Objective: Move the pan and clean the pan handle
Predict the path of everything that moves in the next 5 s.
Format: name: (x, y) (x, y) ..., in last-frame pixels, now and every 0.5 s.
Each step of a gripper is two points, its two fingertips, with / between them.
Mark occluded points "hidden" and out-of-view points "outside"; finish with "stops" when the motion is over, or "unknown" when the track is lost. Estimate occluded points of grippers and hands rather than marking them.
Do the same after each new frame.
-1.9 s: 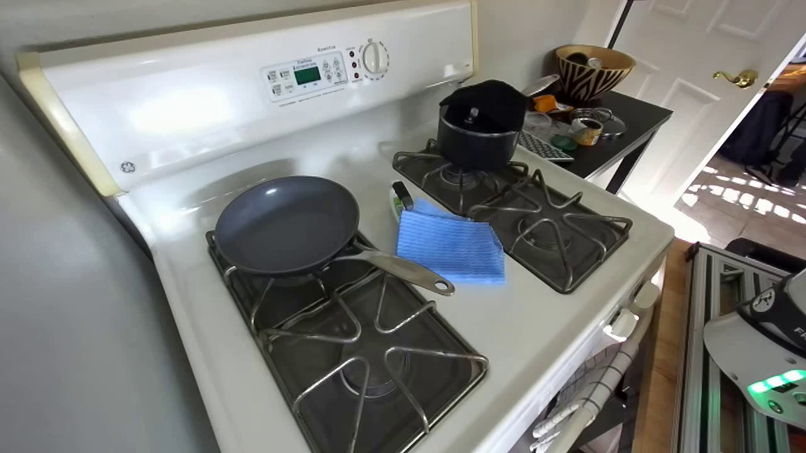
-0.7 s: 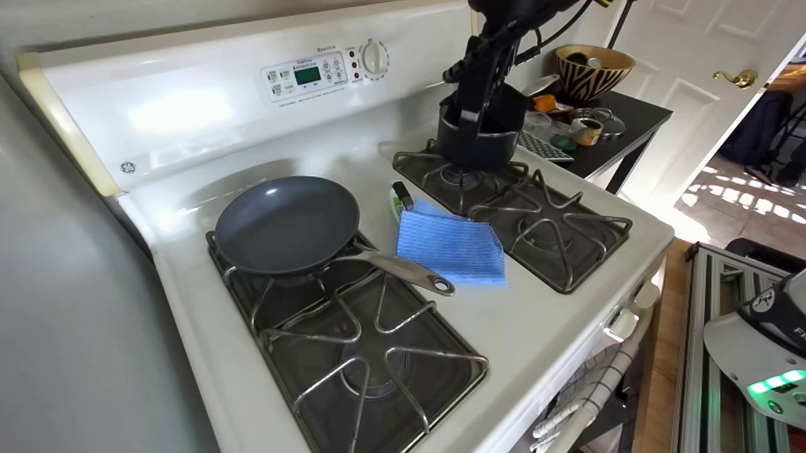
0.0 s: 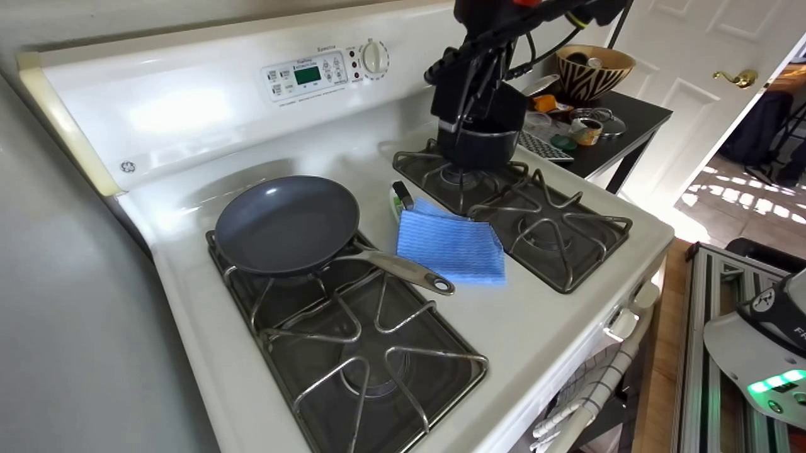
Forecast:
gray frying pan with steel handle: (305, 232) (305, 232) (305, 232) (305, 232) (305, 232) (302, 231) (297, 234) (296, 246) (295, 258) (303, 268) (317, 277)
gripper: (476, 117)/(448, 146) (440, 176)/(405, 209) (418, 214)/(381, 250) (394, 230)/(357, 265) (376, 244)/(347, 271) (368, 253)/(351, 269) (364, 258)/(354, 267) (362, 267)/(352, 276) (365, 301)/(354, 311) (378, 299)/(366, 309) (393, 307)/(381, 316)

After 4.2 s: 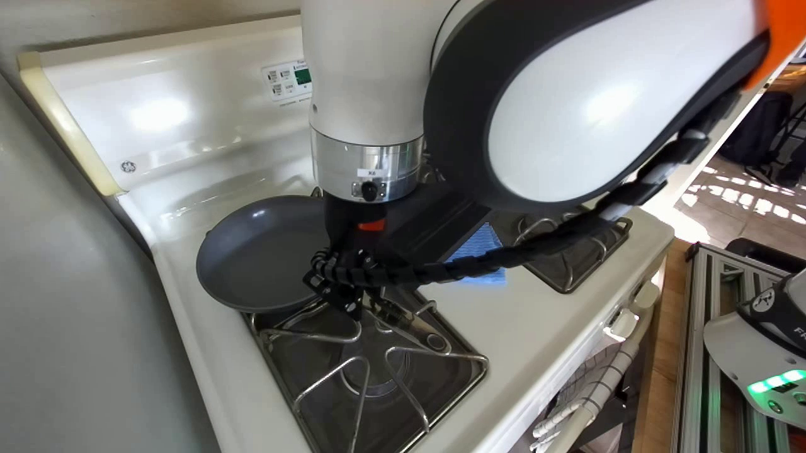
gray frying pan with steel handle: (295, 263) (308, 272) (322, 281) (332, 289) (335, 295) (347, 306) (363, 319) (366, 327) (370, 329) (374, 332) (376, 333)
gripper: (369, 301)/(357, 311) (385, 302)/(373, 312) (398, 318)/(386, 327) (411, 345)/(398, 355) (411, 345)/(398, 356) (434, 357)/(422, 369) (465, 357)/(456, 371) (474, 365)/(469, 381) (483, 362)/(479, 379) (499, 345)/(498, 361) (495, 331)/(495, 347)

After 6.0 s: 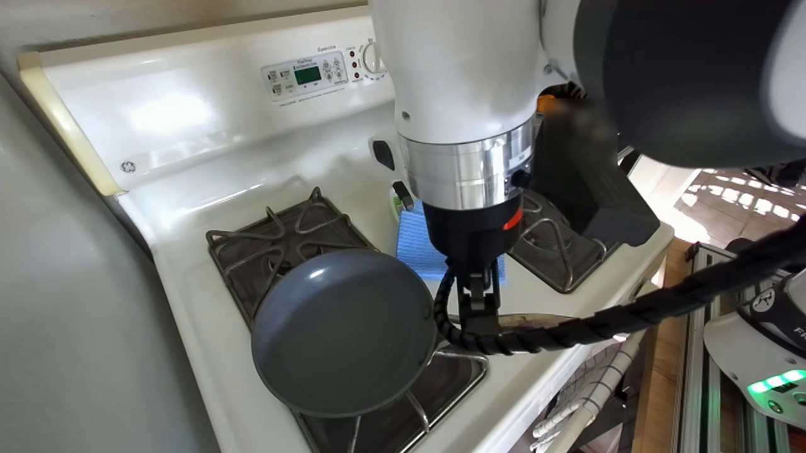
gripper: (479, 285)/(483, 344) (496, 224)/(497, 289) (509, 188)/(509, 249) (500, 133)/(494, 186) (497, 143)/(489, 189) (494, 165)/(483, 206) (477, 199)/(467, 238) (463, 219)/(454, 257) (458, 234)/(450, 272) (448, 246)/(444, 264) (454, 245)/(454, 245)

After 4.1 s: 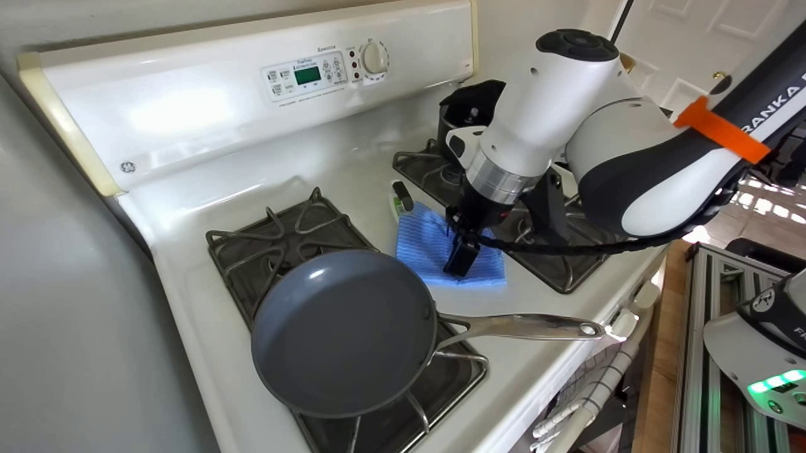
blue cleaning cloth: (450, 248) (450, 240) (450, 231) (454, 236) (459, 242) (464, 249) (474, 268) (485, 286) (500, 300) (527, 301) (560, 301)
gripper: (457, 235)/(449, 273) (447, 247)/(444, 262) (454, 240)/(454, 240) (457, 210)/(457, 210) (471, 244)/(471, 244) (472, 249)/(472, 249) (479, 268)/(479, 268) (493, 286)/(493, 286) (508, 303)/(508, 303) (533, 306)/(533, 306) (563, 304)/(563, 304)

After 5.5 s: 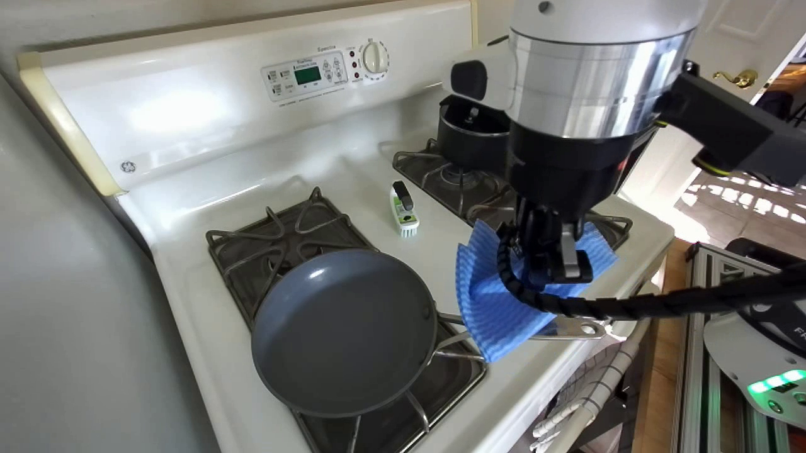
blue cleaning cloth: (524, 284) (473, 282) (447, 292) (468, 302) (505, 314) (545, 323) (491, 302) (442, 287) (442, 307) (466, 321) (502, 327)
gripper: (530, 281)/(530, 281) (467, 281)/(467, 281) (457, 297)/(457, 297) (472, 304)/(472, 304) (520, 315)/(520, 315) (556, 316)/(556, 316) (490, 280)/(490, 280) (449, 284)/(449, 284) (451, 304)/(451, 304) (475, 318)/(475, 318) (515, 325)/(515, 325)

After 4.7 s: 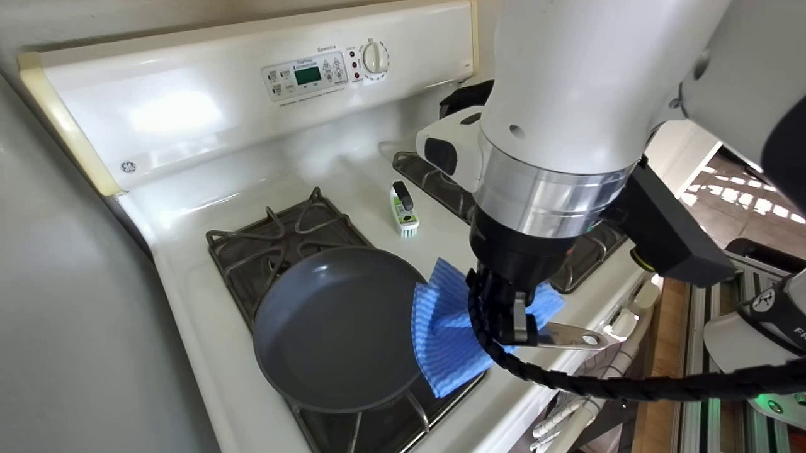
blue cleaning cloth: (474, 326) (516, 328) (559, 331) (546, 256) (524, 183) (499, 207) (473, 221) (460, 237) (455, 255) (458, 278) (458, 278)
gripper: (487, 321)/(487, 321) (530, 329)/(530, 329) (570, 326)/(570, 326) (547, 227)/(547, 227) (528, 187)/(528, 187) (504, 214)/(504, 214) (478, 228)/(478, 228) (472, 241)/(464, 250) (473, 231)/(452, 252) (484, 217)/(452, 246) (484, 194)/(448, 223)

